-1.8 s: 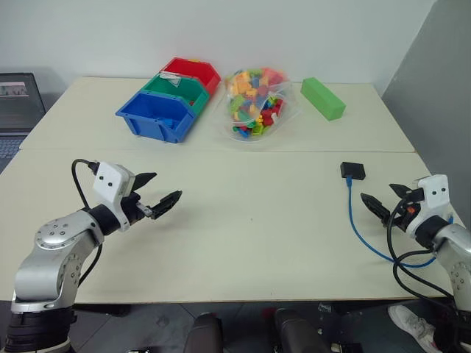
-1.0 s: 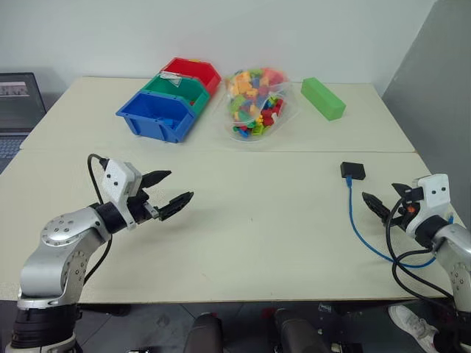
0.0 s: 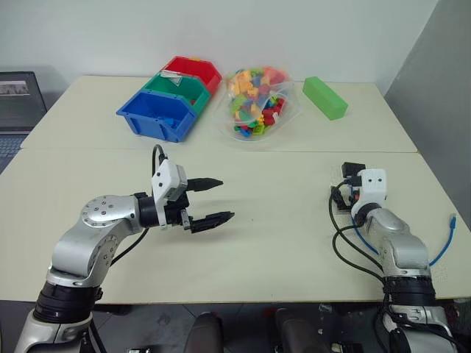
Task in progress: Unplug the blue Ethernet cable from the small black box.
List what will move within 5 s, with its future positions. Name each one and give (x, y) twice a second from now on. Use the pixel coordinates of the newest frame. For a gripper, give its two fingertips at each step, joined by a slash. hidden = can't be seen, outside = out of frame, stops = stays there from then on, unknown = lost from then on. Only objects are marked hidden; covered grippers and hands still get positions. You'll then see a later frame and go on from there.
small black box: (352, 171) (347, 169) (283, 164) (233, 188) (226, 186) (225, 189) (227, 199) (226, 201) stops
blue Ethernet cable: (392, 247) (390, 247) (370, 232) (339, 213) (334, 211) (333, 215) (333, 220) stops
left gripper: (224, 182)/(235, 213) (220, 184)/(232, 213) (215, 182)/(227, 201) (224, 180)/(227, 191) (224, 182)/(227, 189) (227, 186)/(230, 191) (227, 196)/(230, 202) (227, 198)/(229, 204) stops
right gripper: (352, 180)/(332, 188) (349, 180)/(342, 183) (299, 176)/(297, 180) (257, 185)/(260, 191) (252, 184)/(254, 191) (252, 187)/(255, 200) (251, 188)/(249, 210) (246, 191)/(242, 212) (240, 196)/(236, 213) (241, 202)/(238, 212) (242, 204)/(239, 220)

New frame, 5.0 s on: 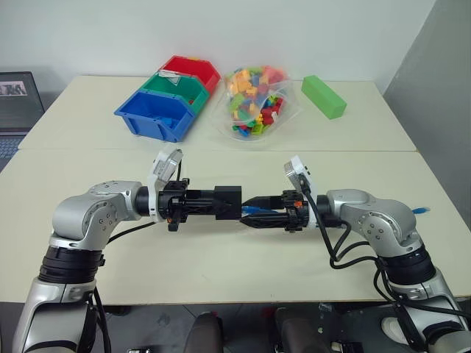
small black box: (228, 203) (228, 203) (229, 203) (229, 203) (231, 208) (229, 208) (227, 207) (227, 207) (227, 207) (223, 206) (219, 206)
blue Ethernet cable: (335, 221) (335, 222) (334, 225) (334, 228) (335, 230) (334, 231) (333, 230) (332, 230) (333, 230) (334, 223) (335, 216)
right gripper: (242, 204)/(239, 220) (246, 203)/(243, 217) (246, 205)/(244, 214) (247, 206)/(245, 212) (249, 210)/(248, 216) (255, 202)/(253, 210) (255, 203)/(252, 213) (247, 207)/(244, 218) (242, 209)/(239, 219) (260, 192)/(259, 200) (278, 175)/(278, 180)

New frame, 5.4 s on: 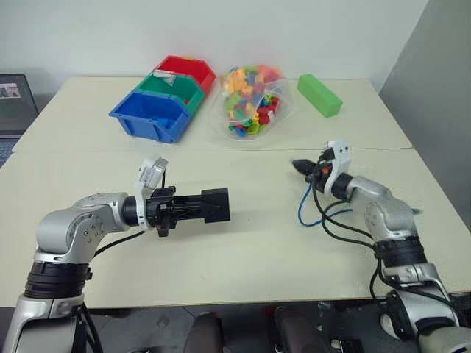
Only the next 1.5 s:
small black box: (216, 205) (199, 195) (177, 184) (160, 174)
left gripper: (217, 201)/(219, 208) (198, 192)/(204, 198) (172, 181)/(185, 188) (151, 172)/(171, 181)
right gripper: (292, 161)/(294, 165) (285, 162)/(281, 172) (267, 168)/(260, 187) (253, 174)/(244, 199)

